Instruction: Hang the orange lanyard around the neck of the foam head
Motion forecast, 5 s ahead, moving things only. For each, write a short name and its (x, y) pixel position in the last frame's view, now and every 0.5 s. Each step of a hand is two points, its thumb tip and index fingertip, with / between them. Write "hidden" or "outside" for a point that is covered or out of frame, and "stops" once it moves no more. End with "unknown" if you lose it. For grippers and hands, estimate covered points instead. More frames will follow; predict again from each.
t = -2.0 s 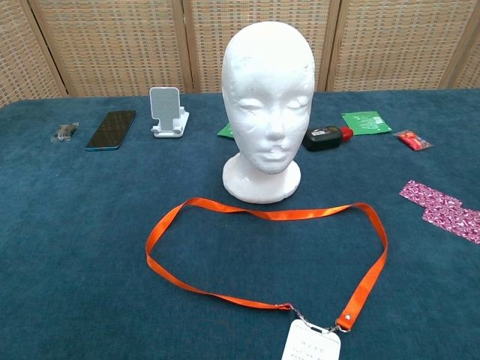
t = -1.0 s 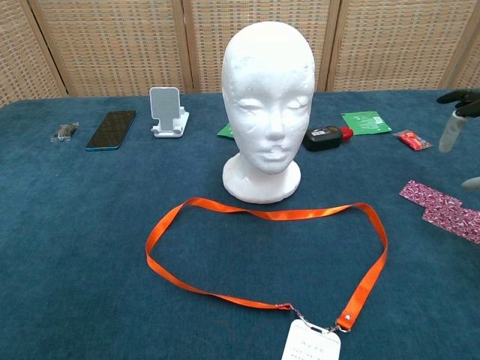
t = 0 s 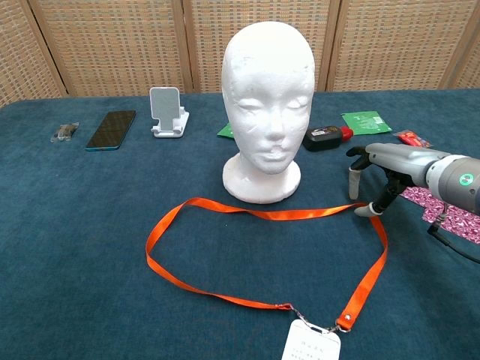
left hand: outside outside outside outside (94, 180)/(120, 139) (152, 197)/(173, 171) (175, 203)/(192, 180) (185, 206)/(200, 185) (193, 205)/(205, 186) (187, 202)/(197, 190) (185, 203)/(190, 198)
right hand: (355, 211)/(353, 198) (355, 213)/(357, 203) (350, 207)/(354, 203) (349, 207)/(353, 203) (355, 210)/(359, 206) (354, 223)/(358, 220) (354, 226)/(358, 222) (355, 226)/(359, 222) (356, 225)/(360, 222) stops

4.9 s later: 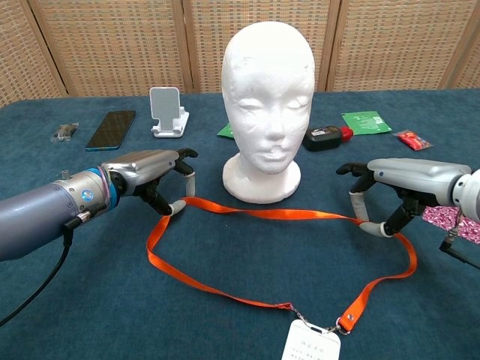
orange lanyard with white badge: (284, 274) (283, 277) (281, 277) (278, 268) (270, 240) (276, 191) (283, 124) (282, 119) (280, 106) (289, 186) (289, 185)
left hand: (185, 202)/(191, 197) (187, 205)/(188, 202) (180, 201)/(182, 198) (163, 180)/(167, 176) (163, 127)/(167, 123) (166, 47)/(171, 42) (172, 13)/(177, 9) (175, 18)/(178, 14) (170, 30)/(172, 25) (171, 56)/(168, 0) (137, 43)/(133, 0)
right hand: (360, 225)/(364, 221) (359, 223)/(362, 220) (350, 226)/(354, 222) (353, 218)/(355, 214) (355, 169)/(358, 164) (361, 78)/(365, 72) (360, 23)/(365, 17) (347, 0)/(350, 0) (347, 0)/(351, 0) (346, 24)/(341, 0) (385, 22)/(379, 0)

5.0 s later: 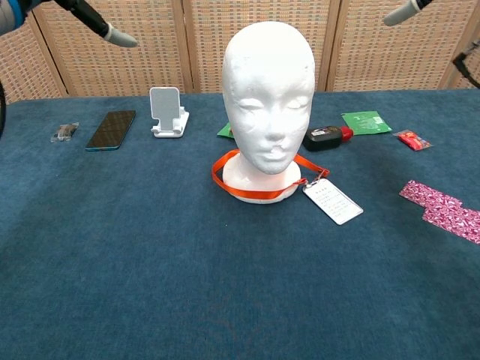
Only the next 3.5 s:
orange lanyard with white badge: (289, 185) (289, 185) (289, 185) (289, 185) (290, 190) (291, 210) (289, 241) (302, 264)
left hand: (137, 43)/(133, 0) (23, 65)/(15, 0) outside outside outside outside outside outside
right hand: (385, 22)/(379, 0) (463, 18)/(461, 0) (463, 152)/(421, 132) (397, 205)/(363, 194) (374, 219)/(349, 215) (372, 267)/(341, 264) (379, 313)/(341, 313) (374, 272)/(347, 286)

